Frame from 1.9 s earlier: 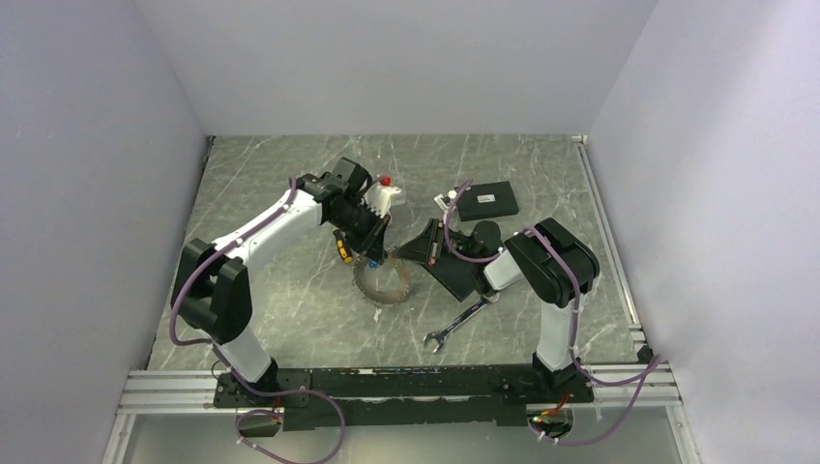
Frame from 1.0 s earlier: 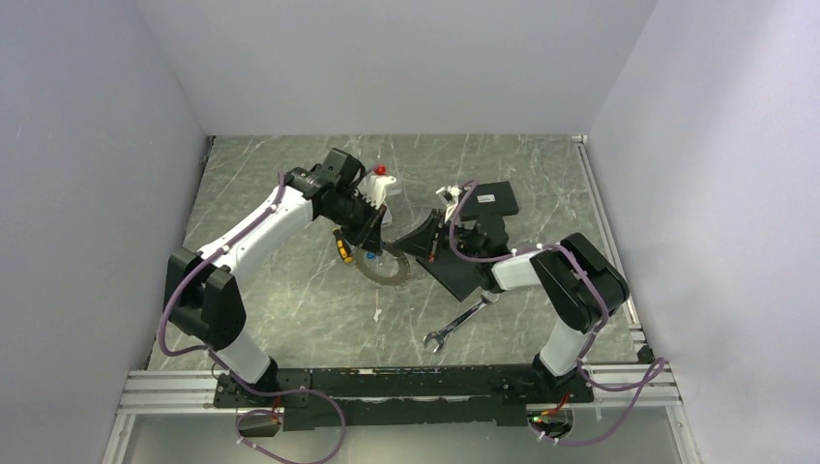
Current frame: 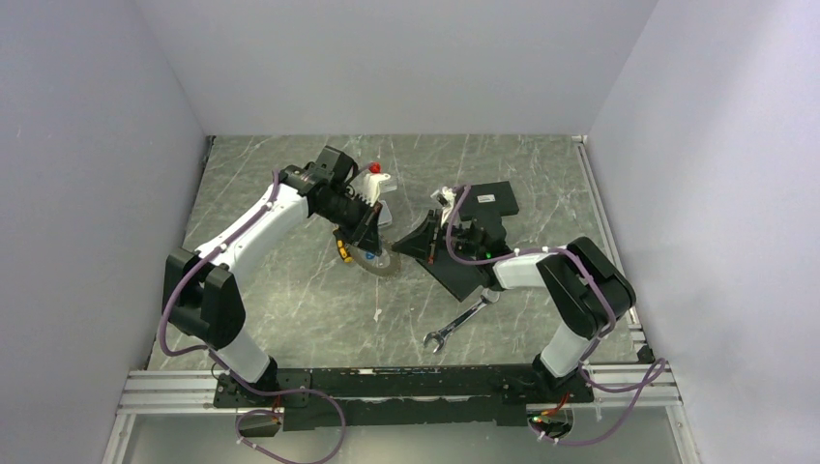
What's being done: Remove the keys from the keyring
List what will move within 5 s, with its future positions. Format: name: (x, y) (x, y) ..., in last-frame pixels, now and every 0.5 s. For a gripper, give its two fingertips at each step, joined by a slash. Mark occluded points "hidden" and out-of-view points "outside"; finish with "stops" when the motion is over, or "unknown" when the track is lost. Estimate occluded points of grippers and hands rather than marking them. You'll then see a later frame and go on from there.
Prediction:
large metal keyring: (375, 260) (376, 273) (381, 272) (380, 272) (375, 284) (378, 290) stops
key with blue tag: (369, 255) (369, 258) (369, 262) (366, 267) (364, 272) (364, 275) (365, 276) (365, 277) (367, 275) (362, 279) (358, 283)
robot's left gripper: (380, 252)/(380, 252) (378, 253)/(378, 253) (381, 258)/(381, 258) (378, 268)/(378, 268) (374, 270)/(374, 270) (375, 276)/(375, 276) (376, 277)/(376, 277) (377, 278)/(377, 278) (379, 275)/(379, 275) (377, 275)/(377, 275) (368, 285)/(368, 285)
robot's right gripper: (393, 246)/(393, 246) (400, 257)/(401, 250) (395, 263)/(396, 252) (396, 272)/(394, 257) (395, 272)/(394, 262) (385, 274)/(383, 265) (383, 277)/(382, 269) (382, 274)/(381, 264) (380, 272)/(380, 268) (381, 269)/(381, 269) (381, 263)/(381, 263)

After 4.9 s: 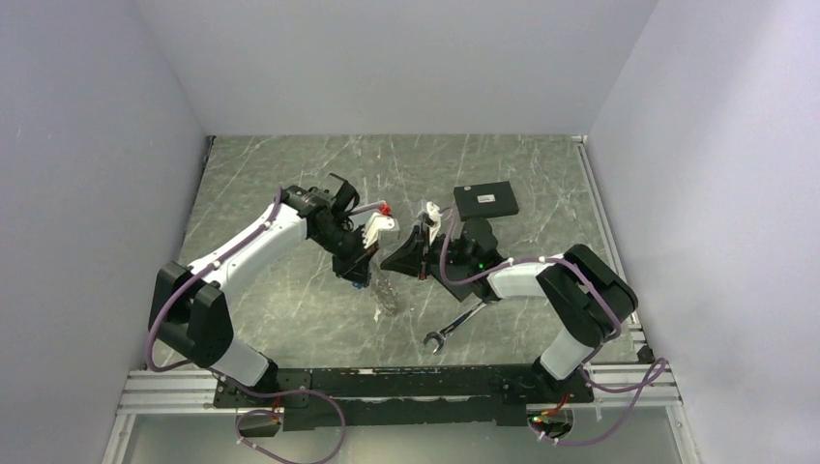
large metal keyring: (383, 290) (382, 284) (382, 283) (385, 286) (388, 284) (392, 284) (392, 290) (387, 292) (372, 293) (362, 292) (369, 269)
key with blue tag: (357, 283) (366, 280) (379, 275) (381, 277) (382, 278) (383, 280) (382, 282) (379, 282) (367, 280) (354, 283) (352, 275)
robot's left gripper: (368, 284)/(368, 284) (369, 283)/(369, 283) (359, 260)/(361, 265) (371, 256)/(372, 261) (380, 267)/(380, 270) (378, 267)/(378, 269) (378, 263)/(380, 267) (378, 265)/(378, 265) (372, 271)/(372, 271) (365, 264)/(365, 264) (355, 232)/(355, 232)

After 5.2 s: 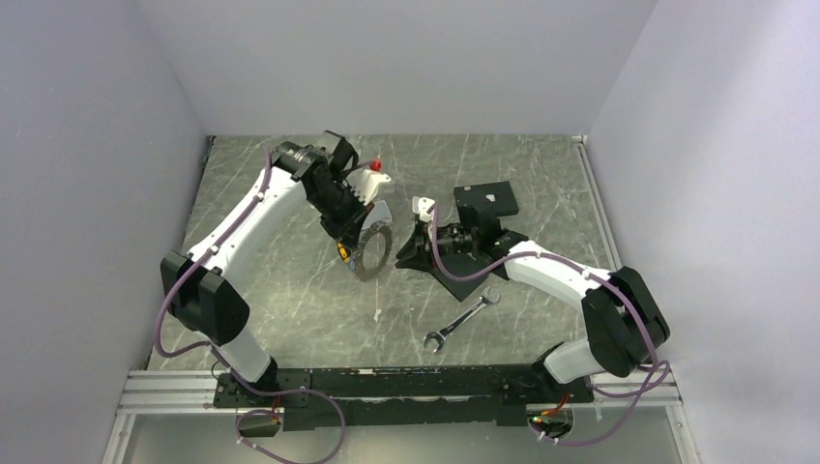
large metal keyring: (373, 250) (372, 259) (379, 267) (386, 272) (387, 270) (376, 273) (382, 274) stops
key with blue tag: (355, 260) (375, 267) (375, 270) (376, 273) (381, 270) stops
robot's left gripper: (356, 248)/(356, 248) (369, 255)/(369, 255) (382, 260)/(382, 260) (382, 261)/(382, 261) (366, 244)/(371, 249) (372, 250)/(375, 254) (376, 245)/(378, 249) (372, 243)/(374, 250) (375, 243)/(376, 249) (380, 250)/(380, 250) (379, 251)/(379, 252)
robot's right gripper: (396, 264)/(397, 256) (389, 256)/(390, 246) (385, 260)/(385, 251) (382, 260)/(382, 259) (385, 254)/(385, 253) stops

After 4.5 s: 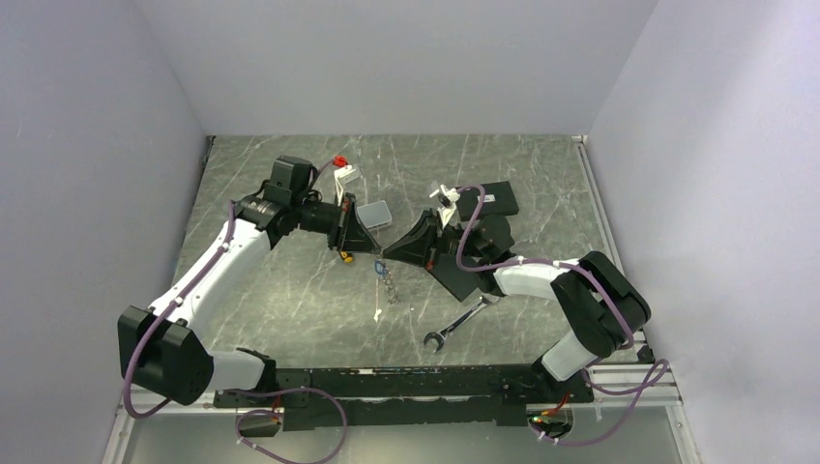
robot's left gripper: (380, 250)/(380, 250) (379, 251)/(379, 252) (377, 256)/(377, 256) (375, 259)/(375, 259) (376, 260)/(376, 260) (376, 260)/(376, 260) (377, 261)/(377, 261) (375, 247)/(382, 254) (365, 241)/(370, 248) (369, 248)/(371, 255) (375, 250)/(376, 257)

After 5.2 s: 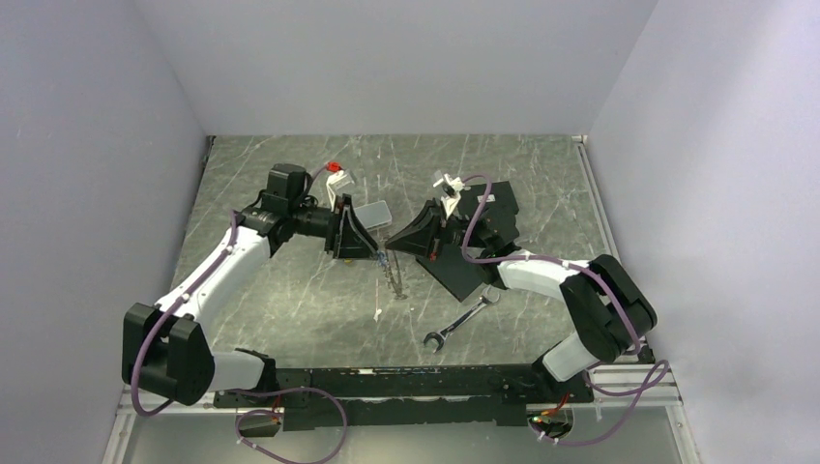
key with blue tag: (382, 259) (375, 259) (369, 259) (365, 258) (366, 258) (369, 261) (369, 260) (369, 260) (372, 263) (374, 266) (373, 271)
robot's right gripper: (385, 243)/(385, 242) (385, 242)/(385, 242) (390, 243)/(390, 243) (392, 251)/(392, 251) (391, 255)/(391, 254) (392, 255)/(392, 254) (392, 256)/(392, 256) stops

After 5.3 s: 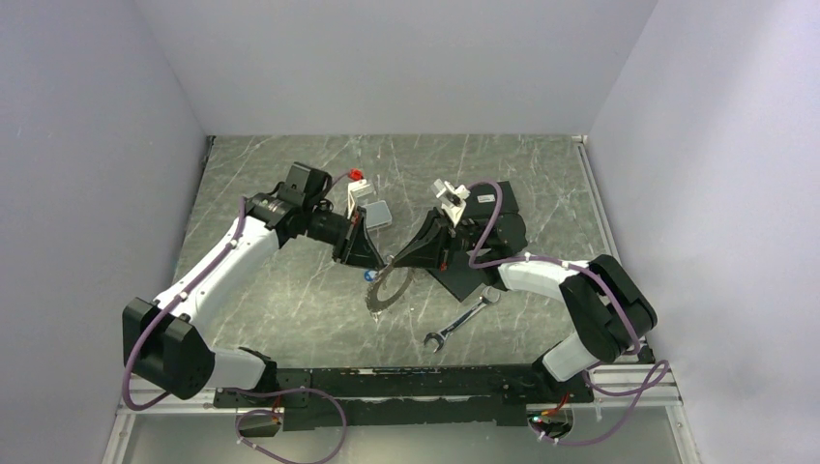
robot's left gripper: (383, 267)/(383, 267) (361, 258)/(361, 266) (373, 264)/(373, 271) (380, 269)/(380, 272) stops
robot's right gripper: (392, 261)/(392, 261) (391, 260)/(391, 260) (386, 269)/(386, 269) (383, 264)/(383, 264) (388, 264)/(384, 256) (385, 237)/(384, 225) (388, 269)/(387, 257) (384, 272)/(383, 263) (381, 268)/(381, 263) stops

